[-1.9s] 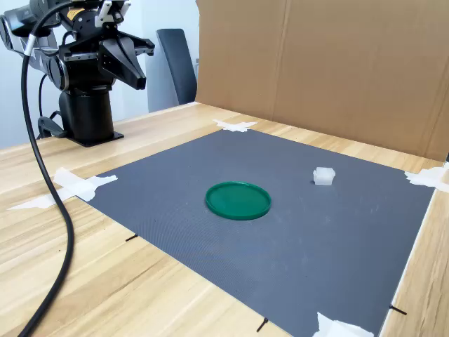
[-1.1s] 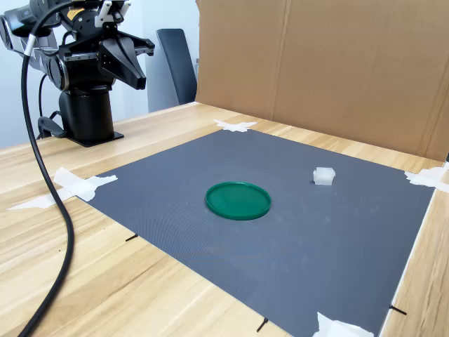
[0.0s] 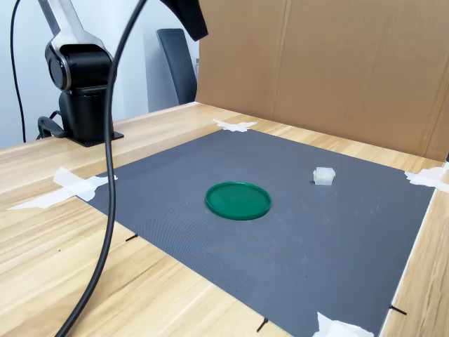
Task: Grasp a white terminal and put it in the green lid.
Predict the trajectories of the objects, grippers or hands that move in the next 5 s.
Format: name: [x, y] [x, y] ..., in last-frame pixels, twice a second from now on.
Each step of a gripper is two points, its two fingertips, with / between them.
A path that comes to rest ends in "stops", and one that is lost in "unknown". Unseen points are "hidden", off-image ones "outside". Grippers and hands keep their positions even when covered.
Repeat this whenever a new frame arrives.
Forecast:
black robot gripper: [199, 39]/[203, 36] [216, 48]/[215, 46] [242, 35]/[241, 34] [267, 47]/[266, 46] [293, 66]/[291, 64] [308, 111]/[291, 102] [335, 107]/[315, 98] [311, 117]/[295, 107] [346, 136]/[327, 125] [364, 148]/[344, 136] [359, 128]/[339, 118]

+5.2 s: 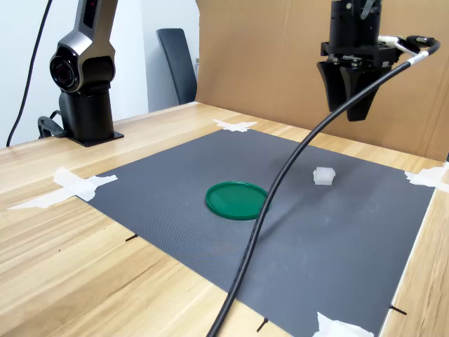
white terminal: [324, 176] [324, 176] [324, 176] [324, 176] [324, 176] [324, 176] [324, 176] [324, 176] [322, 175] [323, 169] [314, 147]
black robot gripper: [356, 120]/[337, 111] [299, 148]/[285, 136] [303, 168]/[288, 154] [334, 142]/[316, 131] [334, 152]/[315, 140] [331, 167]/[314, 153] [329, 182]/[313, 166] [326, 189]/[315, 176] [324, 185]/[318, 178] [325, 178]/[320, 172] [316, 156]/[311, 150]

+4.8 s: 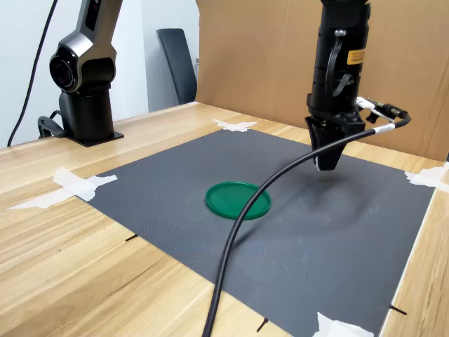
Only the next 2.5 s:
white terminal: [324, 161] [290, 140] [238, 171] [234, 181] [232, 187] [232, 187]
black robot gripper: [326, 170]/[321, 164] [293, 148]/[288, 143] [238, 180]/[238, 173] [233, 190]/[233, 182] [235, 190]/[234, 178] [249, 100]/[244, 91]

